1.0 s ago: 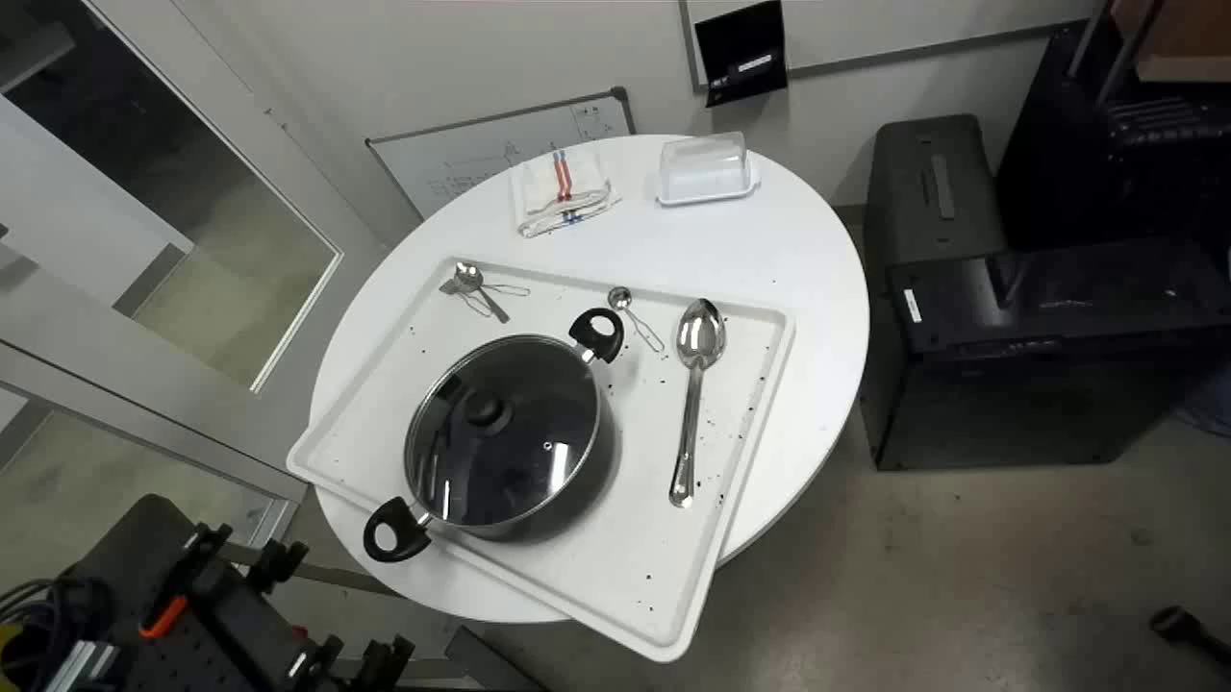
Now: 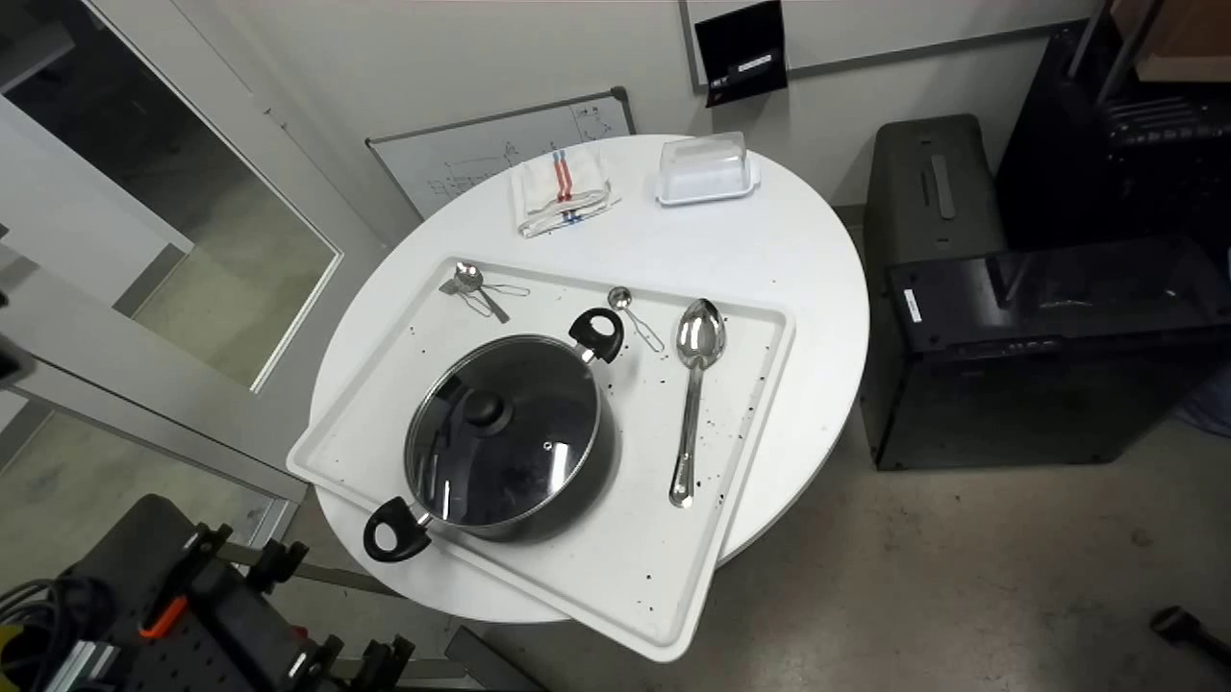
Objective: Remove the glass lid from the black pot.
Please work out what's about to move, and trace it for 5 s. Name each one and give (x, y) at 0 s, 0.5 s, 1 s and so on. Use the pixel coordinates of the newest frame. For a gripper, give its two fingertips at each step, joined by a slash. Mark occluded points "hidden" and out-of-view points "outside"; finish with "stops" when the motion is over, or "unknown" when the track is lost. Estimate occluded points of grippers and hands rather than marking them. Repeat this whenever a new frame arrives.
gripper: (6, 380)/outside (221, 385)/(174, 340) (343, 379)/(286, 347) (422, 397)/(364, 368) (473, 400)/(416, 375) (499, 405)/(444, 382) (509, 415)/(454, 392) (509, 421)/(456, 399) (502, 419)/(473, 406) (501, 419)/(473, 406) (490, 400)/(460, 390)

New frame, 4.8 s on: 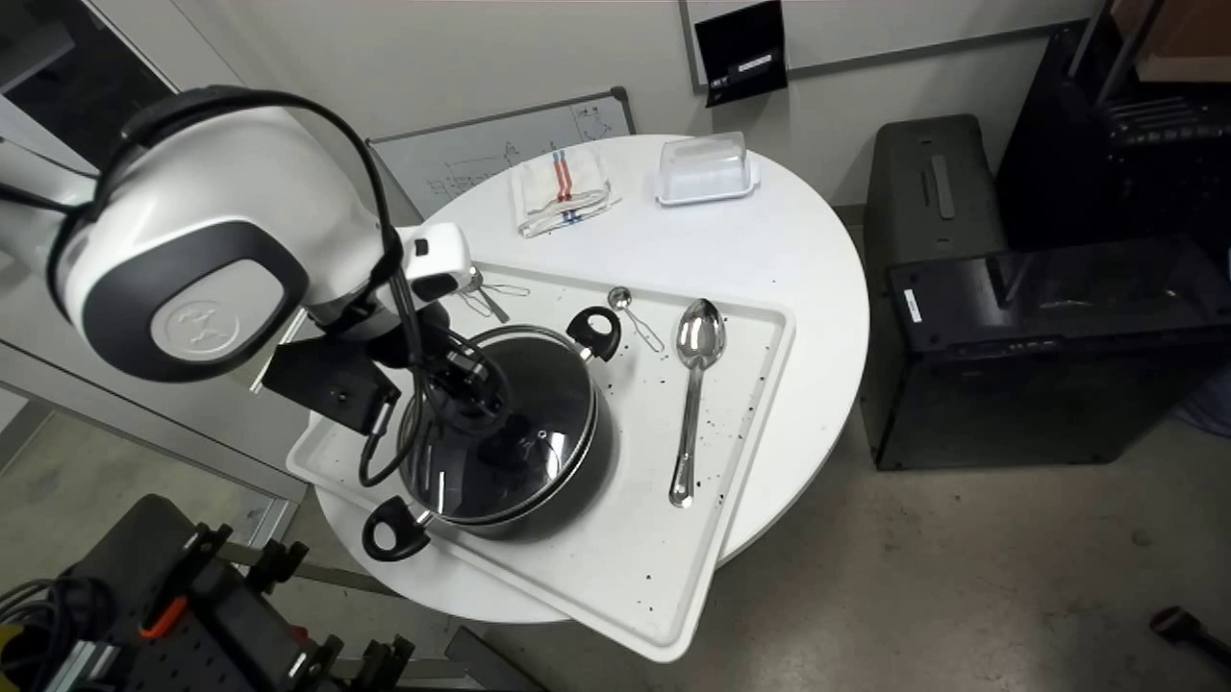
glass lid with black knob: (494, 419) (483, 394) (464, 373) (436, 351) (414, 339) (402, 337) (393, 337) (415, 359) (428, 375) (434, 385) (439, 389)
gripper: (497, 412)/(467, 400) (481, 380)/(449, 372) (464, 359)/(432, 354) (435, 334)/(403, 334) (410, 315)/(380, 319) (399, 312)/(370, 320) (393, 318)/(366, 328) (418, 340)/(391, 350) (433, 363)/(407, 373) (436, 367)/(410, 377) (443, 370)/(417, 380)

